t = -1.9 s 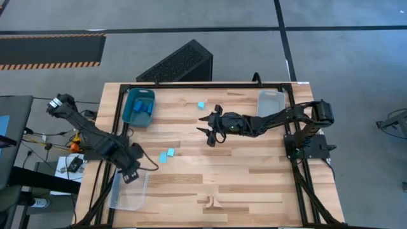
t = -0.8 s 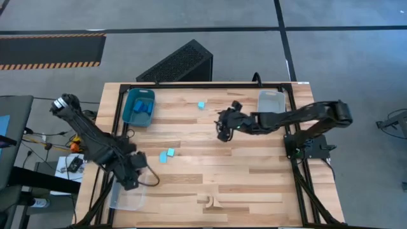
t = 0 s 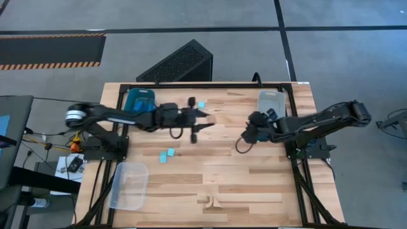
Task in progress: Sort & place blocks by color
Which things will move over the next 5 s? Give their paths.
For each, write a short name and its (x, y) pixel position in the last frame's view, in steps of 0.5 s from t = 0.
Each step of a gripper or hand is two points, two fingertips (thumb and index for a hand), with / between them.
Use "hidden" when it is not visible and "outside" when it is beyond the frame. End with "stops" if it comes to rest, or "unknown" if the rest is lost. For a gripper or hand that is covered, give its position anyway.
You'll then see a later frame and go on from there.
wooden rectangular block: (211, 119) (226, 109) (226, 105) (208, 115) (178, 132) hidden hidden hidden hidden hidden (140, 171)
robot's left gripper: (213, 117)/(213, 121) (228, 107)/(228, 112) (229, 102)/(229, 107) (209, 111)/(209, 115) (178, 121)/(179, 126) (141, 155)/(140, 159) (135, 168)/(135, 173) (136, 169)/(136, 176) (152, 157)/(152, 165) (169, 149)/(170, 157) (187, 162)/(186, 171)
robot's right gripper: (246, 121)/(253, 115) (258, 120)/(266, 116) (252, 128)/(260, 124) (249, 135)/(255, 129) (235, 123)/(238, 115) (222, 129)/(225, 122) (210, 105)/(214, 98) (203, 111)/(206, 103) (210, 141)/(212, 133) (213, 165)/(216, 155) (217, 199)/(216, 187)

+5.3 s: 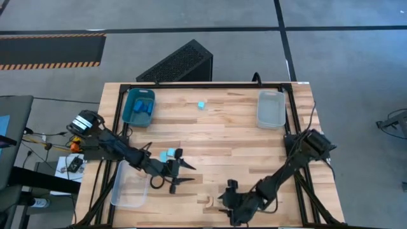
wooden arch block: (217, 202) (217, 202) (214, 191) (210, 174) (207, 164) (205, 163) (203, 161) (181, 169) (159, 175) hidden hidden
robot's left gripper: (196, 170)/(195, 179) (196, 167)/(195, 176) (196, 165)/(196, 174) (198, 159)/(199, 168) (201, 151)/(203, 159) (202, 150)/(205, 159) (202, 159)/(203, 163) (183, 166)/(182, 170) (161, 176)/(160, 180) (136, 177)/(134, 183) (128, 168)/(128, 174)
robot's right gripper: (219, 211)/(219, 198) (218, 208)/(219, 196) (218, 191)/(218, 190) (212, 171)/(212, 170) (209, 159)/(210, 158) (206, 159)/(206, 158) (206, 159)/(206, 158) (205, 163)/(207, 158) (202, 173)/(203, 166) (212, 200)/(208, 193) (213, 202)/(206, 195)

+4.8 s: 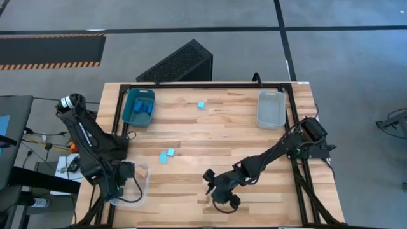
wooden half-round block: (207, 201) (207, 201) (207, 201) (207, 198) (205, 193) (204, 192) (203, 192) (203, 191) (202, 187) (202, 176) (201, 165)
robot's left gripper: (127, 172)/(127, 178) (127, 165)/(128, 175) (133, 162)/(133, 173) (159, 166)/(159, 176) (179, 161)/(178, 171) (193, 161)/(192, 170) (196, 174)/(193, 183) (198, 175)/(195, 185) (198, 175)/(194, 185) (201, 166)/(201, 175) (202, 164)/(203, 169)
robot's right gripper: (214, 202)/(207, 195) (213, 202)/(205, 196) (216, 204)/(208, 198) (214, 198)/(213, 195) (208, 178)/(208, 178) (204, 177)/(204, 176) (207, 197)/(206, 187) (206, 198)/(205, 188) (205, 193)/(205, 191) (203, 179)/(203, 177) (204, 171)/(204, 170)

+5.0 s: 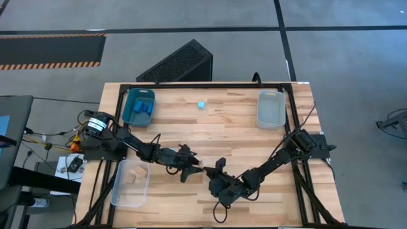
wooden arch block: (132, 178) (132, 178) hidden hidden hidden hidden hidden hidden (140, 179) stops
wooden half-round block: (201, 165) (182, 161) hidden hidden hidden hidden hidden (126, 180) stops
robot's left gripper: (202, 164)/(203, 169) (185, 160)/(185, 164) (151, 171)/(153, 175) (129, 178)/(131, 184) (136, 167)/(138, 177) (152, 156)/(154, 166) (158, 142)/(161, 151) (168, 145)/(171, 154) (179, 140)/(182, 149) (180, 137)/(183, 147) (180, 136)/(183, 145)
robot's right gripper: (204, 171)/(204, 170) (199, 164)/(201, 157) (192, 137)/(196, 127) (203, 107)/(208, 99) (202, 108)/(206, 101) (205, 111)/(208, 105) (217, 123)/(217, 122) (203, 109)/(203, 109) (201, 104)/(201, 104) (203, 105)/(203, 105) (205, 106)/(205, 106)

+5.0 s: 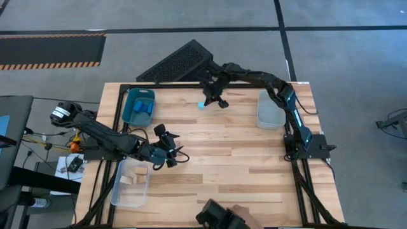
light blue cube: (201, 105) (201, 105) (201, 105) (205, 106) (210, 107) (213, 108) (216, 110) (221, 114) stops
human hand: (233, 218)/(231, 207) (228, 211)/(225, 200) (227, 207)/(226, 195) (234, 211)/(234, 200) (241, 216)/(241, 206) (246, 223)/(247, 214) (243, 223)/(242, 214) outside outside outside outside
robot's left gripper: (180, 136)/(183, 145) (182, 122)/(186, 130) (185, 120)/(189, 128) (186, 115)/(191, 123) (187, 112)/(191, 120) (186, 113)/(191, 121) (181, 113)/(186, 121) (179, 113)/(184, 121) (184, 112)/(188, 120) (188, 107)/(192, 115) (186, 109)/(191, 116)
robot's right gripper: (205, 106)/(205, 106) (202, 105)/(202, 105) (202, 103)/(202, 103) (203, 103)/(203, 103) (211, 107)/(211, 107) (209, 99)/(209, 99) (214, 109)/(214, 109) (222, 124)/(222, 124) (217, 111)/(217, 109) (220, 117)/(221, 108) (223, 120)/(223, 112)

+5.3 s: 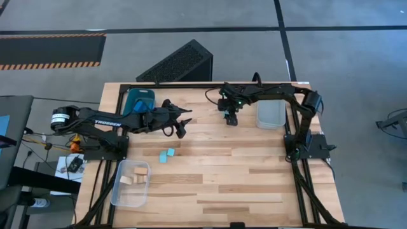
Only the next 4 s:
light blue cube: (225, 114) (223, 118) (219, 129) (223, 130) (224, 133) stops
robot's left gripper: (187, 111)/(191, 118) (188, 112)/(192, 120) (200, 118)/(202, 127) (207, 121)/(208, 130) (211, 125)/(212, 135) (218, 127)/(218, 137) (227, 128)/(227, 138) (226, 128)/(227, 132) (227, 131)/(227, 136)
robot's right gripper: (224, 119)/(224, 111) (221, 124)/(221, 120) (220, 131)/(220, 128) (222, 132)/(222, 128) (223, 138)/(224, 134) (226, 137)/(226, 133) stops

